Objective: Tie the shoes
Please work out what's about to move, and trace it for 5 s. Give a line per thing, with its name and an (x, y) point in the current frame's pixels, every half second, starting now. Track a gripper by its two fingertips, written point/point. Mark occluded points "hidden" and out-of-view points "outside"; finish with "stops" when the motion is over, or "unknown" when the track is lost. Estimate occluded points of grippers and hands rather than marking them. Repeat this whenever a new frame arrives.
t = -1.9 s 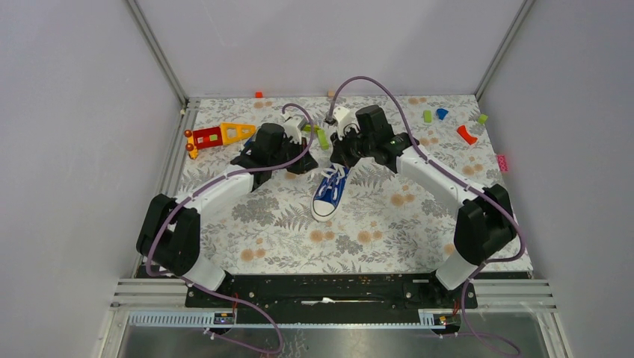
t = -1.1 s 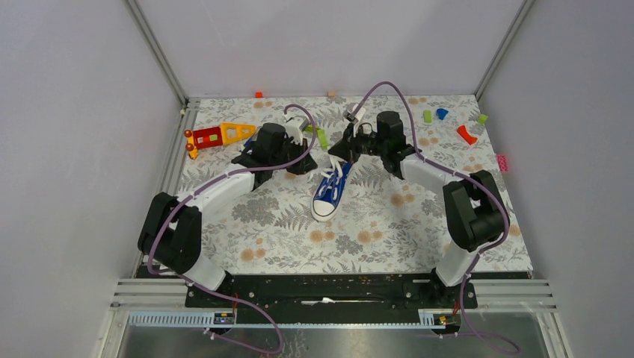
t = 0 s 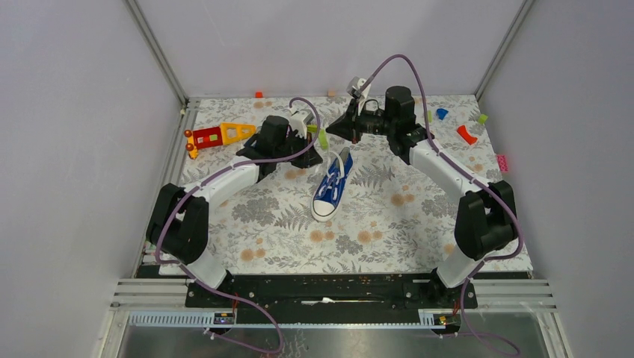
robot's left gripper: (322, 160)/(322, 160) (323, 160)/(323, 160) (323, 161)/(323, 161) (322, 164)/(323, 165) (321, 168)/(322, 169) (321, 169)/(321, 169) (323, 169)/(323, 169) (324, 170)/(325, 170) (326, 169)/(327, 169) (324, 176)/(325, 176) (324, 176)/(324, 176)
robot's right gripper: (326, 129)/(326, 129) (329, 130)/(329, 130) (330, 135)/(330, 135) (334, 145)/(334, 145) (335, 158)/(335, 158) (332, 166)/(332, 166) (333, 174)/(333, 174) (331, 186)/(331, 186) (333, 187)/(334, 188) (327, 180)/(332, 180) (332, 167)/(340, 168)

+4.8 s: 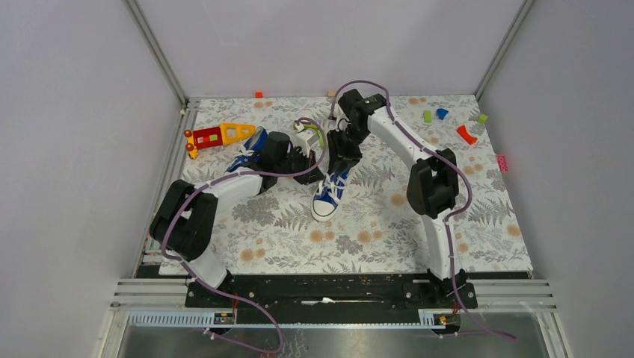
robot's left gripper: (324, 176)/(324, 176) (321, 176)/(321, 176) (318, 178)/(319, 178) (318, 176)/(318, 176) (298, 169)/(298, 169) (278, 169)/(278, 169) (272, 173)/(272, 173) (296, 185)/(296, 185) (318, 206)/(319, 206) (329, 198)/(329, 198) (283, 188)/(290, 187)
robot's right gripper: (330, 173)/(338, 173) (346, 182)/(357, 181) (334, 201)/(349, 198) (338, 191)/(338, 191) (372, 181)/(372, 181) (404, 197)/(404, 197) (417, 193)/(417, 193) (388, 188)/(406, 192) (373, 190)/(389, 192) (360, 194)/(375, 195) (355, 194)/(371, 194)

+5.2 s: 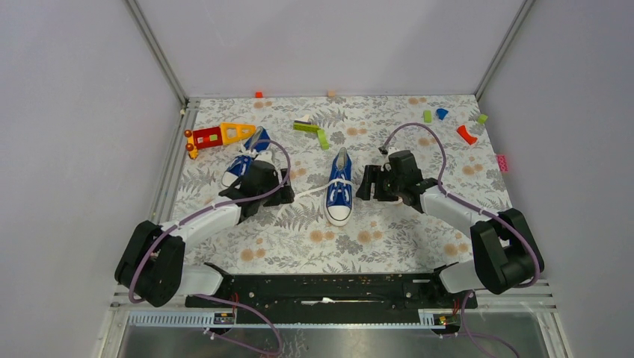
robot's left gripper: (272, 196)/(293, 194) (300, 179)/(318, 185) (304, 187)/(314, 192) (308, 194)/(308, 194) (307, 181)/(307, 181) (315, 177)/(316, 177) (314, 170)/(314, 170) (319, 171)/(319, 172) (321, 173)/(321, 173) (322, 175)/(331, 178) (320, 175)/(331, 178)
robot's right gripper: (357, 194)/(374, 194) (364, 192)/(382, 192) (370, 201)/(387, 200) (369, 203)/(386, 202) (369, 190)/(388, 193) (350, 185)/(363, 183) (322, 170)/(334, 167) (317, 170)/(328, 170) (322, 172)/(326, 172) (327, 171)/(327, 171) (329, 172)/(329, 172)

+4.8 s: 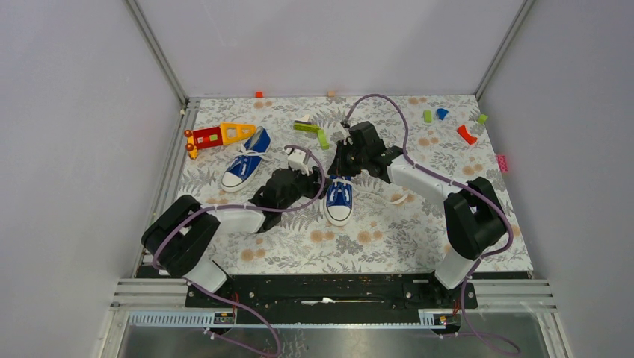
robot's left gripper: (319, 176)/(332, 180) (325, 176)/(330, 177) (330, 174)/(330, 174) stops
robot's right gripper: (329, 172)/(329, 172) (329, 173)/(329, 173) (331, 168)/(350, 170) (361, 178)/(377, 193) (362, 180)/(367, 198) (367, 180)/(370, 192) (386, 184)/(386, 184) (391, 180)/(391, 180) (368, 168)/(380, 178) (354, 175)/(361, 188) (355, 170)/(358, 183)

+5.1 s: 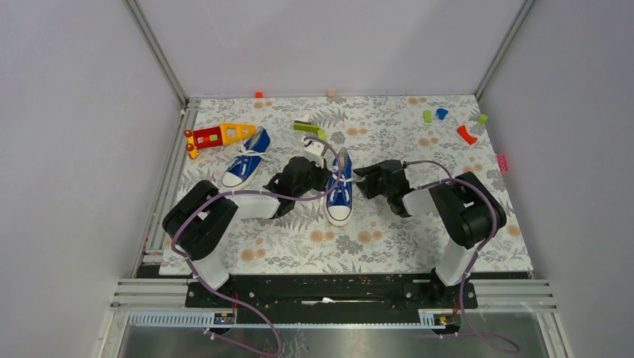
robot's right gripper: (355, 170)/(358, 182) (366, 167)/(366, 167) (352, 155)/(352, 155) (340, 160)/(340, 160) (336, 155)/(338, 157) (336, 161)/(340, 165) (340, 161)/(345, 165) (340, 166)/(346, 170) stops

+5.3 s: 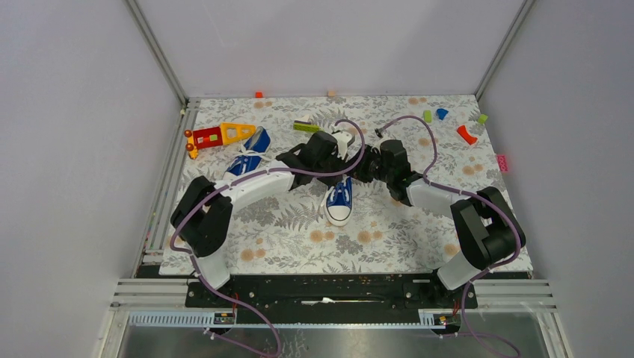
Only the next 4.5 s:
robot's left gripper: (342, 179)/(342, 179) (341, 181)/(341, 181) (342, 178)/(342, 179) (343, 178)/(343, 178) (343, 178)/(343, 179) (343, 178)/(343, 178) (343, 178)/(344, 178) (327, 173)/(337, 177) (302, 154)/(319, 152) (334, 155)/(347, 153)
robot's right gripper: (338, 169)/(341, 170) (337, 168)/(343, 171) (337, 167)/(343, 170) (340, 167)/(347, 171) (340, 167)/(345, 170) (339, 168)/(343, 170) (340, 169)/(341, 170) (333, 172)/(333, 172) stops

